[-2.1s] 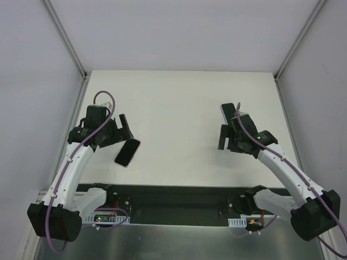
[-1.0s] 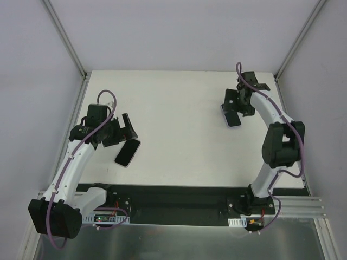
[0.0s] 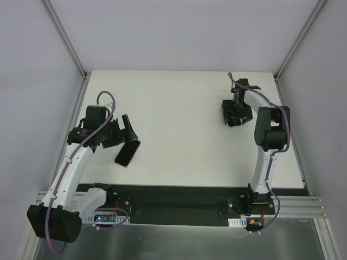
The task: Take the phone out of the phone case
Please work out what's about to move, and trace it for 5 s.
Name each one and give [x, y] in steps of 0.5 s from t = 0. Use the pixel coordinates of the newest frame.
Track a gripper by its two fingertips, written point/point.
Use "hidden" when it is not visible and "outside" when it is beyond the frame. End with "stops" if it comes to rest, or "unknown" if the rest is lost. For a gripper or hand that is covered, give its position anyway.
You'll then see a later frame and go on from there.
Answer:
black phone in lavender case: [231, 115] [230, 115] [226, 118] [211, 133] [202, 141] [202, 141] [200, 139] [188, 125] [186, 121] stops
robot's left gripper: [121, 142]/[138, 136] [126, 143]/[142, 137] [134, 137]/[147, 128] [162, 135]/[174, 126] [189, 137]/[198, 127] [198, 138]/[202, 133] [199, 136]/[199, 135] [187, 116]/[187, 115] stops
robot's right gripper: [226, 123]/[243, 123] [227, 121]/[240, 121] [222, 122]/[234, 123] [205, 141]/[217, 143] [198, 147]/[209, 149] [198, 146]/[209, 148] [199, 141]/[214, 143] [210, 126]/[224, 127] [200, 133]/[213, 136] [198, 136]/[212, 139] [201, 136]/[216, 139]

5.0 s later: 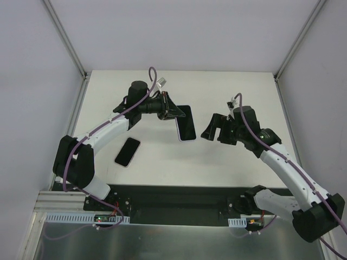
black phone in lavender case: [185, 123] [184, 124] [184, 123] [182, 123] [181, 121] [182, 116] [183, 109] [184, 104] [184, 106] [184, 109] [184, 109]
robot's left gripper: [185, 115]/[185, 115] [185, 116]/[185, 115] [183, 116]/[184, 115] [181, 115]/[182, 114] [181, 113]/[181, 113] [182, 108]/[182, 108] [181, 100]/[181, 99] [182, 95]/[182, 95] [184, 97]/[184, 97] [188, 101]/[188, 100] [188, 102]/[187, 101]
robot's right gripper: [202, 136]/[217, 139] [195, 138]/[211, 139] [195, 137]/[212, 139] [193, 136]/[209, 137] [194, 134]/[208, 136] [191, 130]/[199, 133] [194, 125]/[194, 125] [194, 119]/[194, 119] [190, 121]/[190, 121] [186, 128]/[186, 128] [186, 128]/[187, 127]

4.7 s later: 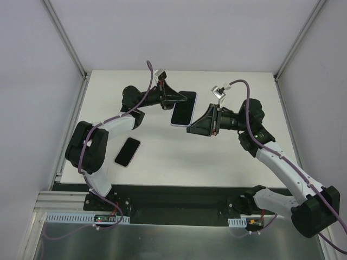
black phone in lavender case: [184, 109] [185, 109] [184, 109] [186, 114] [187, 117] [188, 118] [189, 119] [186, 118] [185, 117] [184, 116] [181, 115]
robot's left gripper: [187, 100]/[187, 99] [187, 101]/[187, 100] [187, 100]/[186, 99] [188, 107]/[187, 106] [190, 107]/[189, 107] [192, 109]/[192, 109] [192, 109]/[192, 108] [188, 109]/[188, 108] [187, 109]/[187, 108] [186, 107]/[186, 106] [182, 106]/[182, 106]
robot's right gripper: [187, 130]/[187, 128] [186, 125]/[187, 125] [185, 126]/[186, 127] [187, 133]/[187, 132] [188, 136]/[189, 135] [189, 139]/[189, 137] [190, 133]/[190, 132] [201, 136]/[208, 131] [189, 123]/[193, 126] [186, 122]/[188, 125] [183, 120]/[183, 121]

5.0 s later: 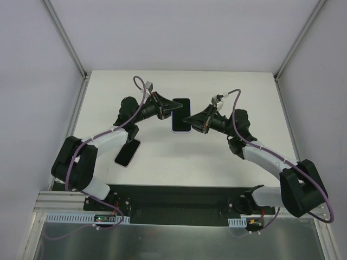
black phone in lavender case: [181, 115] [181, 114] [183, 115] [184, 116] [184, 116] [182, 114] [181, 112] [180, 110] [180, 109] stops
robot's right gripper: [183, 120]/[183, 121] [184, 118]/[184, 119] [186, 120]/[186, 120] [187, 119]/[187, 121] [195, 115]/[195, 121] [190, 125]/[190, 127] [189, 127]/[189, 127] [186, 127]/[186, 127] [184, 132]/[184, 132] [183, 138]/[183, 138] [191, 135]/[193, 130]

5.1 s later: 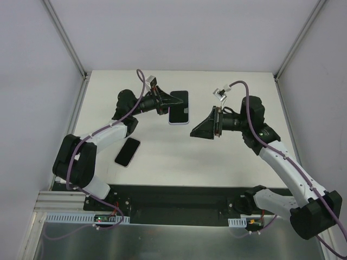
robot's left gripper: [182, 102]/[182, 101] [182, 104]/[182, 103] [182, 104]/[182, 103] [183, 103]/[182, 103] [186, 106]/[185, 105] [188, 109]/[188, 108] [187, 109]/[187, 108] [182, 104]/[182, 103] [182, 103]/[182, 102] [181, 103]/[181, 102] [178, 104]/[178, 104]
robot's right gripper: [190, 134]/[193, 130] [185, 125]/[186, 125] [182, 129]/[182, 129] [183, 131]/[183, 130] [185, 133]/[185, 132] [186, 135]/[186, 134] [189, 127]/[192, 124] [194, 121]/[196, 128] [187, 118]/[188, 123] [184, 116]/[184, 119] [184, 119]/[184, 121]

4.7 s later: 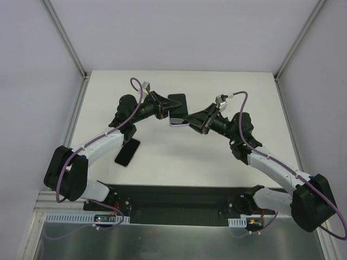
black phone in lavender case: [178, 110] [176, 110] [173, 110] [172, 108] [170, 103] [168, 99] [166, 98] [166, 99] [168, 102] [174, 107] [166, 108]
robot's left gripper: [181, 104]/[181, 103] [177, 104]/[177, 103] [176, 104]/[176, 104] [174, 103]/[174, 102] [173, 97]/[173, 96] [172, 94]/[172, 93] [171, 92]/[171, 91] [172, 92]/[171, 91] [174, 95]/[173, 94] [179, 101]/[179, 100] [169, 99]/[169, 99]
robot's right gripper: [183, 117]/[183, 120] [184, 120]/[184, 122] [181, 121]/[182, 123] [179, 121]/[179, 121] [178, 113]/[178, 114] [175, 111]/[175, 111] [169, 112]/[169, 112] [168, 114]/[168, 114] [169, 120]/[168, 120] [171, 136]/[171, 135] [188, 132]/[189, 121]

